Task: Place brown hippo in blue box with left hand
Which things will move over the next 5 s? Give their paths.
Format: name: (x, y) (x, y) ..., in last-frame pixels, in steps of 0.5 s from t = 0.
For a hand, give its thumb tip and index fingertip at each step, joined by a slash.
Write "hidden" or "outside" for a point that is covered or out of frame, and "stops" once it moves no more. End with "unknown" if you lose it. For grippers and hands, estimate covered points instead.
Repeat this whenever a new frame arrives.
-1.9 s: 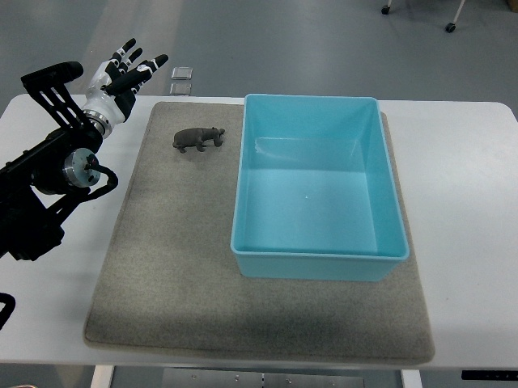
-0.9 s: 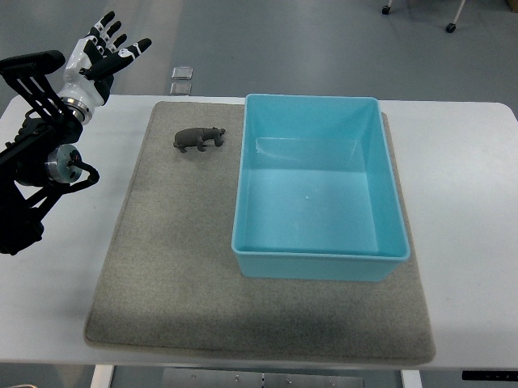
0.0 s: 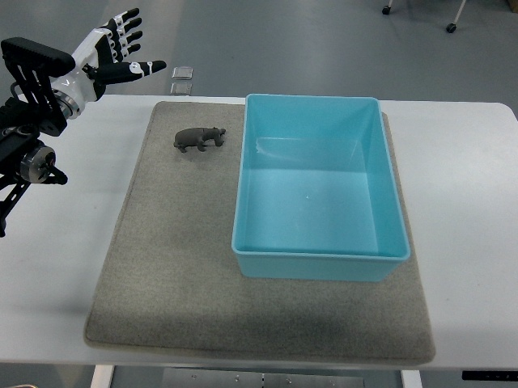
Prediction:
five-fingered robot hand: (165, 65)/(138, 10) (177, 99)/(167, 35) (185, 130)/(190, 70) (183, 145)/(190, 89) (190, 150)/(200, 101) (198, 151)/(209, 108) (198, 147)/(208, 108) (194, 144)/(204, 106) (193, 143)/(202, 110) (193, 142)/(201, 116) (192, 144)/(200, 119)

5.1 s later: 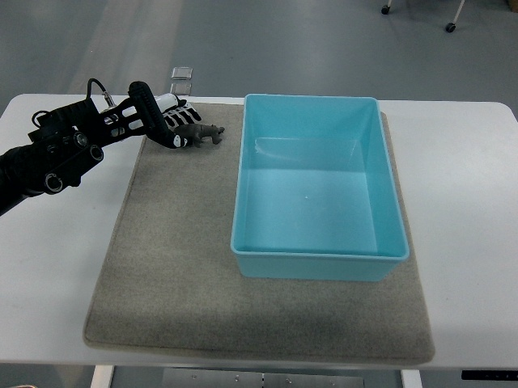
brown toy hippo: (197, 135) (199, 134) (217, 80) (282, 92) (314, 150) (313, 184) (312, 192) (308, 190) stops
five-fingered robot hand: (192, 144)/(200, 120) (194, 143)/(200, 125) (209, 88)/(219, 69) (271, 100)/(285, 80) (303, 156)/(319, 139) (303, 188)/(319, 174) (301, 193)/(329, 166) (306, 179)/(339, 123) (269, 138)/(284, 87) (221, 92)/(215, 55) (173, 46)/(145, 22)

